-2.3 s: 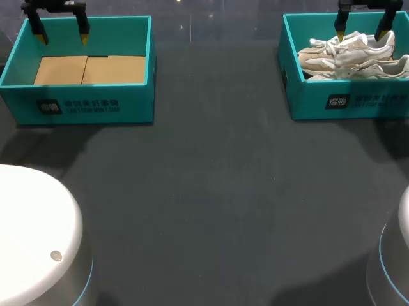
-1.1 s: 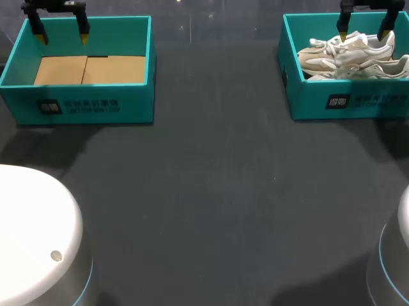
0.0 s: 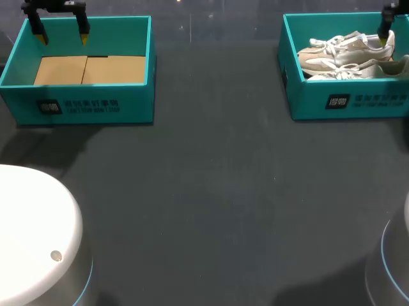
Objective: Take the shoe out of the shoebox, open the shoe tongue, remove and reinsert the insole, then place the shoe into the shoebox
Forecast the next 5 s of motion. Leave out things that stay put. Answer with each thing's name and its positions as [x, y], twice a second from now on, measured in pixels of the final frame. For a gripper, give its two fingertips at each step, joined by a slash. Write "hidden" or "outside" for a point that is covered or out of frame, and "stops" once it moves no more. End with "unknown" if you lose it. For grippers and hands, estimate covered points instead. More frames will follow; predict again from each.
white sneaker: [358, 78] [358, 78] [358, 78] [358, 78] [358, 78] [358, 78] [358, 78] [357, 78] [358, 74] [358, 68] [359, 58]
robot's right gripper: [383, 47]/outside [389, 55]/outside [392, 62]/outside [392, 67]/outside [391, 73]/outside [390, 78]/outside [397, 79]/outside [398, 78]/[404, 77] [403, 74]/[408, 74] [403, 69]/[408, 68] [408, 56]/outside

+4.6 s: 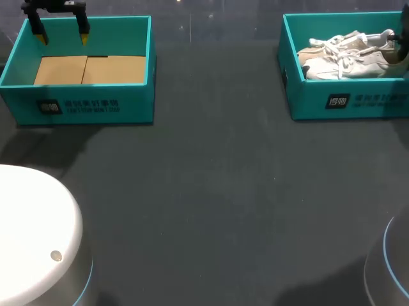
white sneaker: [358, 67] [360, 56] [364, 43] [364, 25] [355, 25] [348, 32] [342, 43] [314, 72] [268, 115] [246, 129] [238, 154]
robot's right gripper: [404, 67]/[408, 67] outside outside outside outside [408, 31]/outside [406, 38]/outside [384, 50]/[389, 49] [336, 102]/[341, 102] [313, 121]/[318, 122] [304, 140]/[308, 140]

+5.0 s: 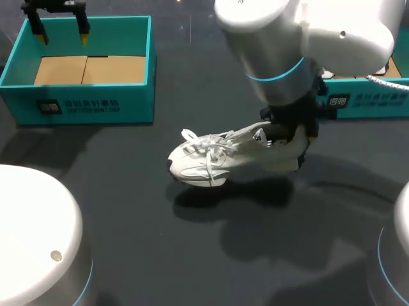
white sneaker: [238, 154] [223, 180] [215, 187] [213, 191] [211, 195] stops
robot's right gripper: [304, 140]/[308, 140] [287, 167]/[292, 167] [277, 176]/[281, 176] [271, 183]/[275, 183] [270, 186]/[275, 186] [259, 185]/[284, 184] [249, 164]/[287, 166] [261, 161]/[301, 158] [273, 163]/[307, 150] [287, 172]/[307, 153] [302, 171]/[309, 152]

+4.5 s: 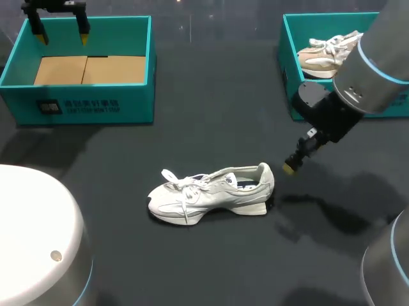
robot's right gripper: [287, 172]/[307, 153] [302, 171]/[309, 152] [325, 178]/[324, 155] [330, 179]/[328, 155] [340, 190]/[337, 163] [334, 195]/[332, 167] [315, 198]/[313, 170] [310, 198]/[309, 170] [299, 201]/[299, 172] [284, 199]/[283, 172] [275, 200]/[272, 173]

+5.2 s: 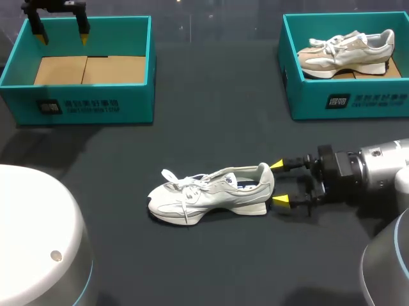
robot's left gripper: [49, 43]/[83, 43] [49, 43]/[83, 43] [49, 43]/[83, 43] [49, 43]/[83, 43] [49, 43]/[83, 43] [49, 43]/[83, 43] [49, 43]/[83, 43] [49, 43]/[83, 43] [50, 44]/[84, 44] [84, 64]/[119, 64] [118, 89]/[155, 90]
robot's right gripper: [273, 201]/[270, 174] [266, 204]/[263, 176] [261, 205]/[257, 177] [255, 205]/[250, 177] [251, 207]/[247, 179] [250, 205]/[246, 181] [251, 206]/[250, 180] stops

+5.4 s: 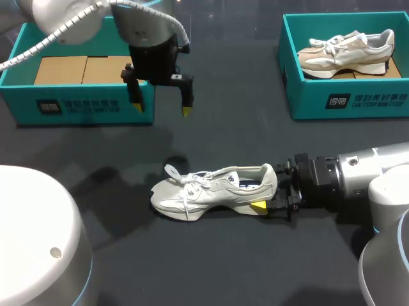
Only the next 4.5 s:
robot's left gripper: [146, 110]/[183, 113] [149, 109]/[186, 111] [177, 137]/[215, 140] [196, 157]/[233, 162] [202, 168]/[238, 175] [206, 171]/[241, 180] [207, 174]/[241, 185] [202, 177]/[231, 188] [205, 176]/[224, 183] [211, 175]/[222, 178]

